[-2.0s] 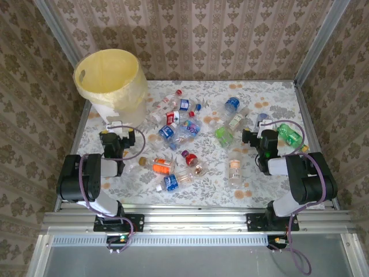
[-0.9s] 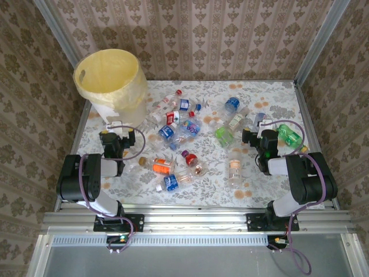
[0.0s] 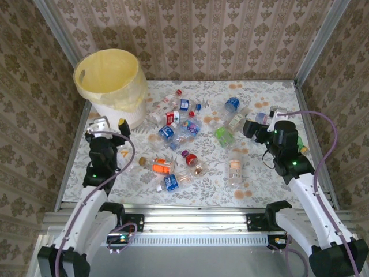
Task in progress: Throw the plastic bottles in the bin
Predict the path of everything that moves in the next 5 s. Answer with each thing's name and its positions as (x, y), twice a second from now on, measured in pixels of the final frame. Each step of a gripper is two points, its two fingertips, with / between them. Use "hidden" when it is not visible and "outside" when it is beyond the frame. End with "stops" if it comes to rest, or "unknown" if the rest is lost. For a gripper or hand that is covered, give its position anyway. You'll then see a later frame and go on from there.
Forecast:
clear bottle with peach label: (235, 170) (235, 170) (235, 170) (235, 170) (235, 168) (234, 159) (232, 142) (224, 138) (219, 138) (217, 138) (208, 135)
robot's left gripper: (97, 126)/(120, 120) (117, 121)/(139, 121) (144, 128)/(164, 134) (150, 129)/(168, 135) (156, 127)/(174, 132) (171, 127)/(187, 131) (192, 124)/(206, 132) (209, 127)/(220, 137) (215, 125)/(225, 134) (219, 127)/(225, 133) (211, 123)/(217, 127)
robot's right gripper: (249, 121)/(271, 125) (238, 141)/(258, 145) (227, 156)/(247, 158) (228, 176)/(245, 177) (229, 178)/(240, 179) (229, 169)/(239, 169) (226, 152)/(236, 149) (218, 151)/(228, 147) (213, 154)/(222, 149) (212, 154)/(222, 149) (210, 156)/(225, 148)

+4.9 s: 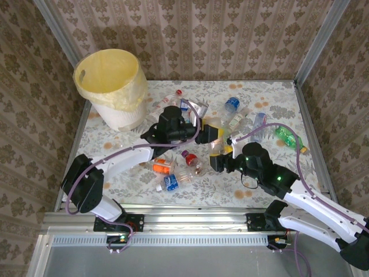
clear bottle with peach label: (215, 138) (179, 119) (136, 86) (110, 60) (99, 52) (98, 57) (99, 62) hidden hidden hidden hidden
robot's left gripper: (216, 126)/(222, 131) (175, 109)/(184, 113) (126, 73)/(140, 77) (95, 47)/(111, 49) (86, 41)/(103, 43) (88, 50)/(103, 50) (91, 58)/(114, 57) (90, 53)/(114, 52) (112, 60)/(136, 66) (156, 97)/(176, 109) (163, 117)/(183, 130)
robot's right gripper: (210, 155)/(224, 148) (210, 160)/(228, 151) (211, 161)/(229, 152) (213, 161)/(231, 152) (213, 161)/(231, 152) (213, 161)/(232, 153) (214, 162)/(232, 154) (213, 162)/(232, 156) (210, 161)/(230, 157) (220, 146)/(241, 144) (215, 140)/(233, 136)

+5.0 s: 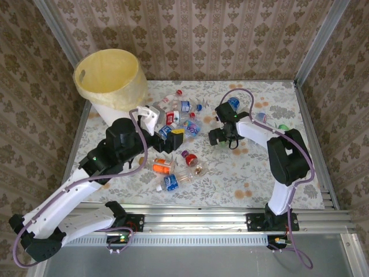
clear bottle with lime green label: (221, 136) (220, 137) (220, 137) (217, 131) (214, 129) (212, 132) (209, 133) (208, 133) (203, 132) (193, 131) (175, 126)
robot's left gripper: (163, 117)/(183, 130) (162, 117)/(182, 130) (163, 117)/(183, 129) (176, 118)/(195, 126) (190, 119)/(207, 123) (199, 122)/(214, 126) (206, 123)/(216, 125) (206, 123)/(214, 125) (202, 121)/(210, 123) (190, 117)/(198, 119) (172, 113)/(181, 115)
robot's right gripper: (215, 140)/(233, 136) (215, 144)/(231, 140) (215, 146)/(225, 144) (212, 144)/(222, 142) (212, 144)/(221, 140) (206, 144)/(216, 140) (204, 146)/(213, 142) (202, 147)/(215, 141) (200, 150)/(217, 141) (200, 151)/(217, 142) (202, 154)/(219, 146)

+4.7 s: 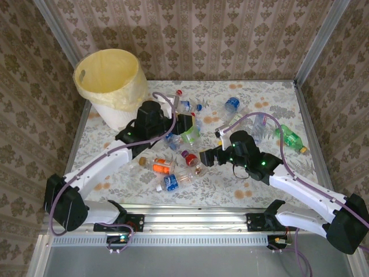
clear bottle with lime green label: (189, 130) (167, 124) (142, 108) (112, 78) (105, 68) hidden hidden hidden hidden hidden hidden
robot's left gripper: (184, 116)/(192, 118) (163, 111)/(173, 113) (128, 93)/(140, 95) (100, 67)/(115, 69) (88, 48)/(112, 48) (92, 55)/(119, 56) (128, 81)/(152, 87) (143, 94)/(165, 102) (140, 98)/(163, 106) (141, 99)/(164, 107) (148, 100)/(170, 110)
robot's right gripper: (201, 152)/(218, 143) (202, 154)/(219, 146) (202, 154)/(220, 146) (203, 154)/(221, 146) (204, 155)/(222, 147) (200, 160)/(218, 156) (191, 160)/(208, 157) (190, 162)/(208, 159) (186, 158)/(203, 154) (188, 160)/(202, 156) (191, 161)/(203, 158)

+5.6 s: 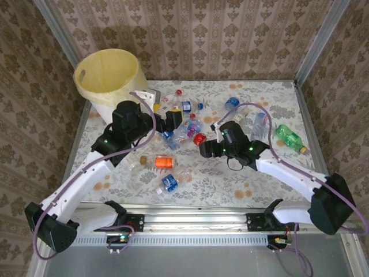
red-label bottle with purple cap: (204, 143) (210, 134) (211, 134) (211, 135) (211, 135) (212, 136) (202, 133) (181, 121) (142, 93) hidden hidden
robot's left gripper: (161, 104)/(181, 111) (185, 116)/(201, 119) (193, 120)/(205, 120) (197, 121)/(206, 121) (199, 121)/(204, 121) (200, 121)/(205, 121) (194, 120)/(199, 120) (170, 107)/(175, 107) (128, 76)/(135, 77) (83, 52)/(92, 53) (84, 59)/(110, 59)
robot's right gripper: (202, 147)/(215, 144) (207, 139)/(221, 135) (208, 139)/(222, 135) (208, 140)/(222, 136) (208, 140)/(222, 137) (206, 141)/(224, 137) (206, 142)/(225, 137) (211, 145)/(230, 140) (212, 145)/(231, 141) (212, 146)/(231, 142) (216, 148)/(235, 145)

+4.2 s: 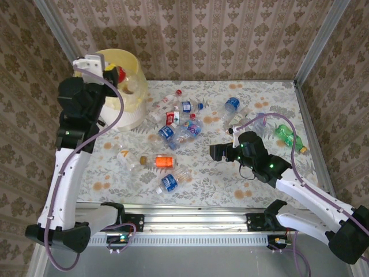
clear bluish bottle with white cap: (259, 127) (259, 127) (259, 127) (259, 127) (259, 127) (259, 127) (259, 127) (259, 126) (260, 127) (262, 118) (251, 112)
robot's left gripper: (103, 64)/(112, 65) (83, 49)/(93, 49) (78, 56)/(106, 56) (112, 75)/(139, 81) (126, 88)/(151, 97) (121, 99)/(147, 110) (123, 105)/(147, 115) (129, 106)/(152, 115) (140, 105)/(162, 116) (151, 105)/(172, 116) (167, 107)/(186, 119)
robot's right gripper: (212, 146)/(231, 142) (212, 146)/(231, 142) (220, 148)/(240, 147) (241, 146)/(261, 152) (255, 141)/(275, 149) (252, 135)/(270, 142) (251, 135)/(265, 140) (251, 134)/(263, 139) (253, 136)/(261, 139) (255, 132)/(263, 135) (245, 127)/(253, 128)

